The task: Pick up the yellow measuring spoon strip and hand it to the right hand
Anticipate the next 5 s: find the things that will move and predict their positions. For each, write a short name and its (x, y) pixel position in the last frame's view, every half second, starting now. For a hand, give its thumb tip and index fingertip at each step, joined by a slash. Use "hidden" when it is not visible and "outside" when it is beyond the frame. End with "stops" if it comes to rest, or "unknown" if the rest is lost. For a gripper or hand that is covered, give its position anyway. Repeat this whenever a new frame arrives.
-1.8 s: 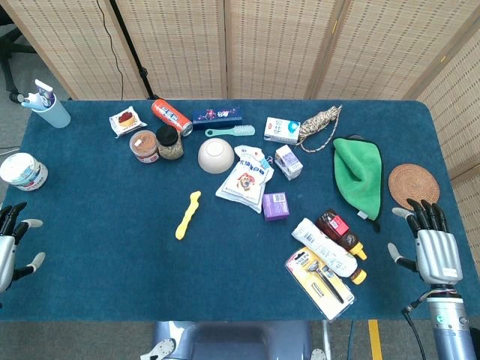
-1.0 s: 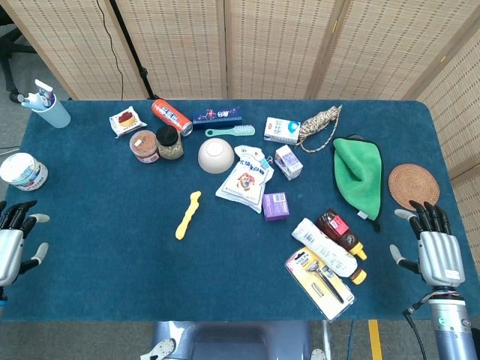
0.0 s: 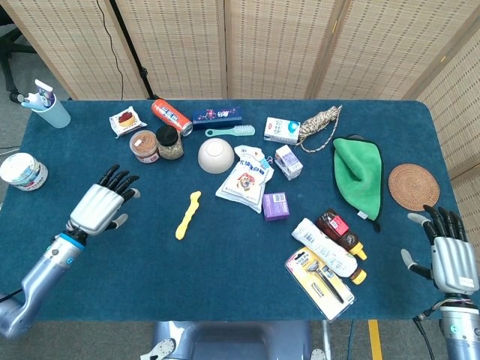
yellow dough-like strip: (188, 214) (188, 214) (188, 214) (188, 214) (189, 215) (190, 215) (192, 214) (189, 212) (175, 204) (160, 198) (173, 200)
left robot hand: (126, 216)/(139, 196) (149, 212)/(163, 194) (169, 209)/(182, 193) (180, 208)/(194, 193) (190, 207)/(203, 192) (194, 205)/(204, 193) (196, 203)/(203, 195) (194, 200)/(200, 194) (178, 190)/(185, 184) (162, 183)/(170, 179) (174, 186)/(183, 181)
right robot hand: (403, 250)/(409, 215) (407, 251)/(413, 216) (410, 250)/(416, 214) (417, 252)/(425, 216) (424, 253)/(433, 218) (427, 255)/(437, 219) (428, 255)/(439, 219) (427, 255)/(437, 219) (415, 253)/(422, 217) (384, 253)/(387, 216) (349, 254)/(346, 218)

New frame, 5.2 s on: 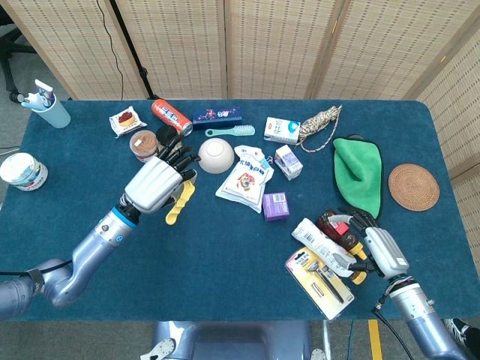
yellow dough-like strip: (181, 202) (198, 203) (215, 205) (228, 208) (239, 210) (246, 210) (250, 211) stops
left robot hand: (182, 187)/(191, 183) (200, 189)/(209, 184) (217, 191)/(227, 187) (232, 195)/(240, 191) (244, 197)/(251, 193) (251, 197)/(258, 192) (255, 200)/(263, 195) (257, 199)/(264, 195) stops
right robot hand: (335, 255)/(329, 219) (310, 251)/(304, 218) (286, 246)/(278, 216) (268, 243)/(259, 218) (258, 238)/(252, 219) (250, 236)/(247, 217) (245, 233)/(245, 216) (242, 229)/(246, 216) (245, 227)/(247, 217) stops

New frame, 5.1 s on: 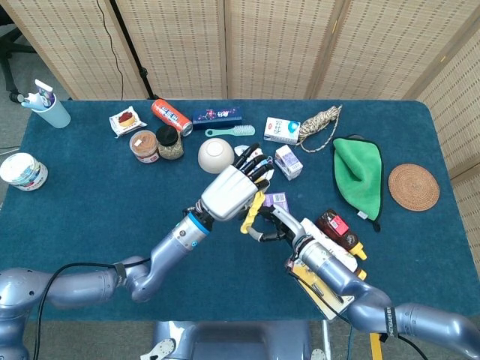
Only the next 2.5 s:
yellow dough-like strip: (253, 211) (253, 212) (249, 209) (250, 205) (250, 202) (262, 211)
left robot hand: (255, 195)/(263, 191) (250, 193)/(257, 188) (238, 181)/(245, 175) (207, 165)/(214, 158) (179, 160)/(185, 155) (171, 159)/(178, 155)
right robot hand: (247, 227)/(250, 218) (252, 232)/(253, 222) (258, 236)/(258, 227) (271, 236)/(270, 228) (278, 232)/(277, 226) (281, 231)/(279, 224)

